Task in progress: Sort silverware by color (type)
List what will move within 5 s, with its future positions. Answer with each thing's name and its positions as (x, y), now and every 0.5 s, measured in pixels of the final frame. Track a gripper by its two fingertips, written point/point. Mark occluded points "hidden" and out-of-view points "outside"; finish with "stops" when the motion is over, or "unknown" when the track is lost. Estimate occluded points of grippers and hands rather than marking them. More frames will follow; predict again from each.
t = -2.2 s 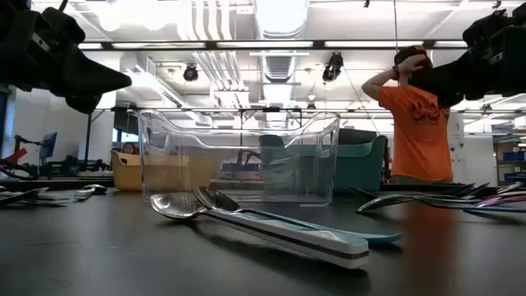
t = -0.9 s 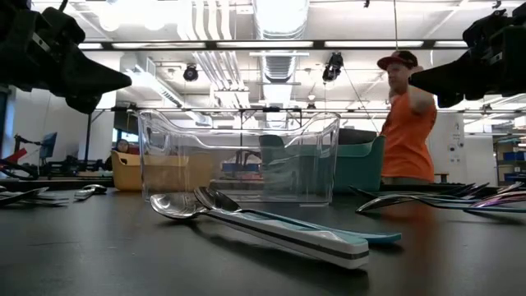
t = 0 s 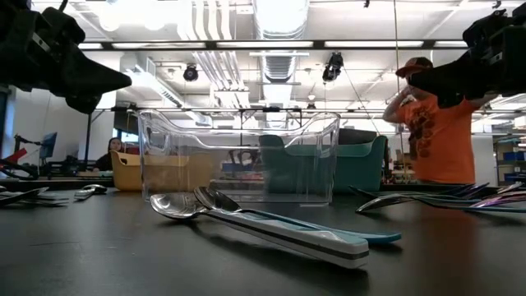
robot's left gripper: (129, 82)/(129, 82) (129, 82)/(129, 82) (129, 82)/(129, 82) (129, 82)/(129, 82) (125, 4)/(125, 4) outside outside outside (165, 3)/(165, 3) stops
robot's right gripper: (408, 99)/(406, 100) (405, 87)/(404, 90) (403, 82)/(402, 87) (394, 61)/(393, 66) (375, 50)/(374, 54) (359, 57)/(360, 61) (371, 86)/(373, 90) (468, 114)/(471, 116) outside outside outside

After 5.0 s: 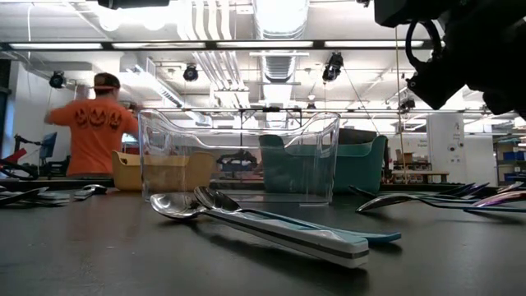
robot's left gripper: (167, 4)/(167, 4) (168, 4)/(168, 4) (168, 4)/(168, 4) (168, 4)/(168, 4) (168, 4)/(168, 4) (168, 4)/(168, 4) (168, 3)/(168, 3) (169, 1)/(169, 1) outside outside outside
robot's right gripper: outside (517, 136)/(518, 140) (474, 127)/(477, 136) (458, 136)/(477, 154) (456, 134)/(476, 153) (423, 108)/(442, 133) (367, 50)/(386, 84) (338, 18)/(358, 62) outside/(281, 19) (246, 27)/(282, 81) (191, 98)/(251, 134)

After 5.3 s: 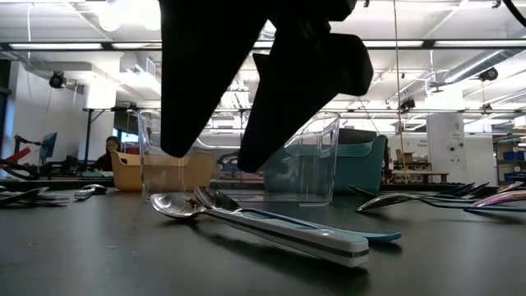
white-handled spoon: (261, 229) (261, 229) (261, 229) (257, 228) (252, 226) (249, 226) (234, 196) (226, 127) (243, 70) (260, 13) (272, 22)
robot's right gripper: (185, 145)/(249, 164) (180, 152)/(247, 167) (200, 215)/(259, 208) (215, 223)/(252, 218) (235, 244)/(242, 242) (229, 238)/(231, 238) (206, 197)/(208, 197) (206, 126)/(207, 126) (255, 2)/(256, 4) (267, 4)/(267, 4) (277, 21)/(278, 21)

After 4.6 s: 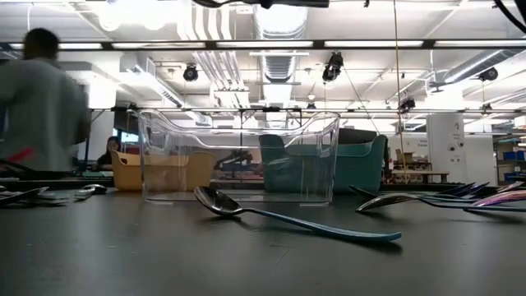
white-handled spoon: (263, 2) (275, 28) (290, 59) (308, 85) (302, 98) (302, 110) (311, 113) (314, 121) (311, 131) (311, 136) (313, 138)
robot's left gripper: outside outside (172, 0)/(172, 0) (175, 34)/(175, 34) (175, 21)/(175, 21) stops
robot's right gripper: (267, 7)/(267, 8) (280, 28)/(280, 28) (299, 68)/(299, 68) (312, 91)/(312, 91) (305, 98)/(305, 98) (308, 114)/(308, 114) (317, 114)/(317, 114) (318, 123)/(318, 123) (315, 136)/(315, 136) (315, 142)/(315, 142) (316, 144)/(316, 144)

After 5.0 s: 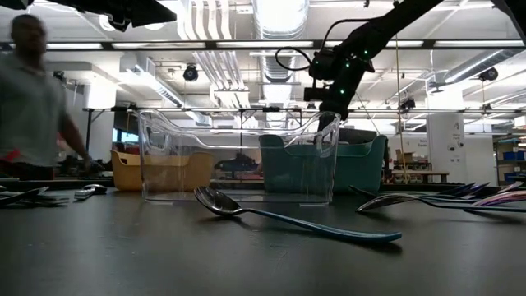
robot's right gripper: (316, 144)/(316, 144) (317, 145)/(317, 145) (323, 154)/(323, 154) (325, 159)/(325, 159) (325, 161)/(325, 160) (326, 162)/(326, 162) (315, 173)/(315, 173) (316, 177)/(316, 177) (316, 182)/(316, 182) (315, 178)/(315, 178) (315, 178)/(315, 178)

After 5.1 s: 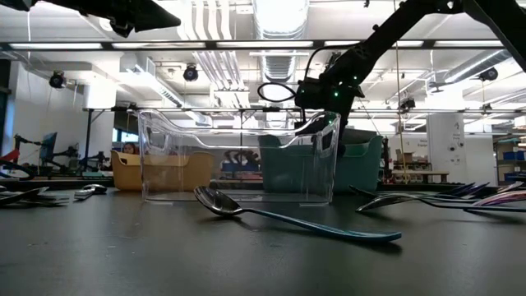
robot's left gripper: (179, 23)/(179, 23) (179, 23)/(179, 23) (179, 23)/(179, 23) (179, 24)/(179, 24) (178, 25)/(178, 25) (189, 19)/(189, 19) outside outside stops
robot's right gripper: (315, 178)/(315, 178) (315, 178)/(315, 178) (315, 178)/(315, 177) (309, 141)/(309, 141) (294, 90)/(295, 90) (316, 81)/(316, 83) (382, 84)/(382, 86) (431, 155)/(430, 156) (423, 182)/(423, 182) (414, 182)/(410, 181) (410, 184)/(406, 181)

